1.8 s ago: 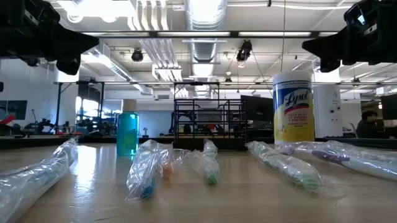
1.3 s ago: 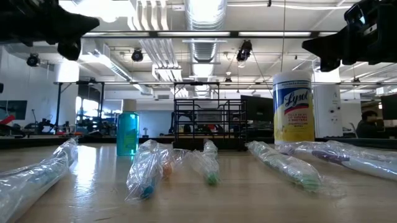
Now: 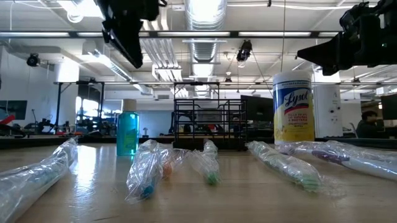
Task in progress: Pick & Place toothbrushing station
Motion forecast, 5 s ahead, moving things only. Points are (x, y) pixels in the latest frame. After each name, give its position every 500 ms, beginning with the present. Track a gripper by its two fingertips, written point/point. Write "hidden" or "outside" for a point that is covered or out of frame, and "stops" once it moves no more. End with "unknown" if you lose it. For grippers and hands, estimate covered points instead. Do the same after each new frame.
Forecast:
teal mouthwash bottle: (128, 129) (128, 129) (128, 129) (128, 129) (128, 128) (128, 128) (144, 103) (177, 73) (199, 62) (202, 77) (204, 93)
robot's left gripper: (140, 66)/(142, 63) (127, 84)/(131, 79) (129, 89)/(133, 82) (133, 105)/(137, 102) (131, 105)/(135, 102) (133, 104)/(134, 103) (143, 85)/(143, 83) (184, 35)/(183, 33) (194, 53)/(193, 52) (200, 68)/(198, 67) (198, 78)/(197, 77)

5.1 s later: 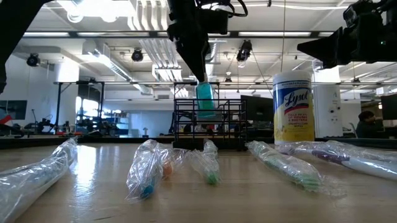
teal mouthwash bottle: (205, 97) (205, 113) (203, 124) (203, 124) (203, 124) (203, 124) (203, 124) (203, 124) (203, 124) (202, 124) (199, 124)
robot's left gripper: (200, 79)/(199, 79) (201, 96)/(199, 96) (201, 105)/(199, 105) (204, 104)/(199, 104) (208, 84)/(204, 82) (184, 44)/(181, 35) (143, 73)/(143, 72) (146, 114)/(146, 114) (154, 137)/(154, 137) (159, 134)/(159, 134) (160, 136)/(160, 136)
robot's right gripper: (296, 48)/(296, 48) (296, 48)/(296, 48) (296, 48)/(296, 48) (296, 48)/(296, 48) (296, 49)/(296, 49) (296, 50)/(296, 50) (295, 68)/(294, 68) (284, 101)/(284, 101) (262, 128)/(262, 128) (246, 148)/(246, 148) (241, 145)/(241, 145)

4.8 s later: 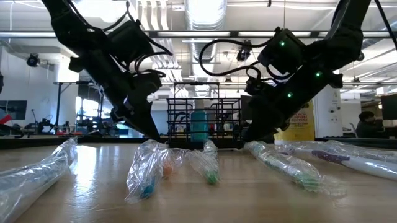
robot's left gripper: (161, 133)/(161, 133) (160, 140)/(160, 140) (165, 137)/(165, 137) (165, 137)/(165, 137) (162, 138)/(162, 138) (154, 114)/(154, 113) (125, 54)/(124, 53) (97, 37)/(97, 37) (96, 43)/(93, 41) (95, 43)/(94, 42) (90, 40)/(89, 39)
robot's right gripper: (241, 144)/(241, 144) (241, 145)/(241, 145) (241, 146)/(241, 146) (241, 147)/(241, 147) (244, 147)/(244, 147) (256, 124)/(256, 124) (294, 39)/(294, 39) (360, 45)/(351, 54) outside outside outside

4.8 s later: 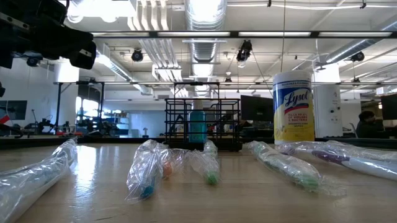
teal mouthwash bottle: hidden hidden hidden hidden hidden hidden hidden hidden (252, 33) (222, 59) (208, 74)
robot's right gripper: outside outside outside outside outside outside outside outside (239, 20)/(239, 23) (212, 51)/(211, 52) (207, 63)/(206, 64)

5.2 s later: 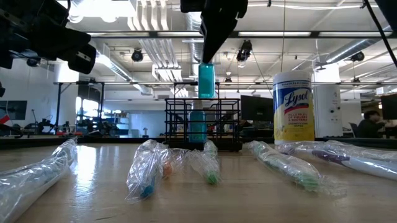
teal mouthwash bottle: (207, 77) (208, 85) (209, 97) (207, 106) (208, 115) (208, 121) stops
robot's left gripper: (91, 43)/(90, 42) (91, 42)/(90, 42) (91, 42)/(90, 42) (91, 43)/(89, 43) (91, 45)/(89, 44) (91, 45)/(89, 44) (90, 50)/(89, 49) (91, 50)/(89, 49) (89, 55)/(87, 54) (90, 54)/(89, 53) (92, 52)/(91, 51)
robot's right gripper: (205, 63)/(204, 64) (205, 71)/(205, 72) (206, 81)/(206, 81) (203, 92)/(204, 92) (204, 101)/(205, 102) (204, 104)/(205, 106) (203, 93)/(205, 95) (195, 69)/(197, 71) outside (266, 6)/(266, 6) (282, 36)/(281, 36)

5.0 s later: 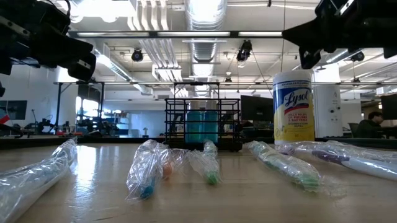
plastic-wrapped toothbrush: (355, 151) (355, 151) (355, 151) (355, 151) (355, 151) (355, 151) (356, 152) (354, 151) (301, 84) (232, 30) (230, 61)
robot's left gripper: (92, 52)/(91, 51) (92, 52)/(91, 52) (92, 53)/(91, 52) (89, 61)/(88, 61) (90, 61)/(88, 61) (90, 61)/(89, 61) (89, 61)/(88, 61) (89, 61)/(88, 61) (90, 61)/(89, 60) (92, 61)/(91, 60) (94, 62)/(93, 62)
robot's right gripper: (281, 35)/(281, 35) (284, 57)/(284, 57) (287, 72)/(287, 73) (324, 81)/(325, 82) (326, 113)/(338, 117) (323, 139)/(337, 141) (328, 155)/(338, 155) (325, 152)/(326, 152) (250, 41)/(250, 42) (221, 0)/(221, 0) (231, 34)/(231, 34)

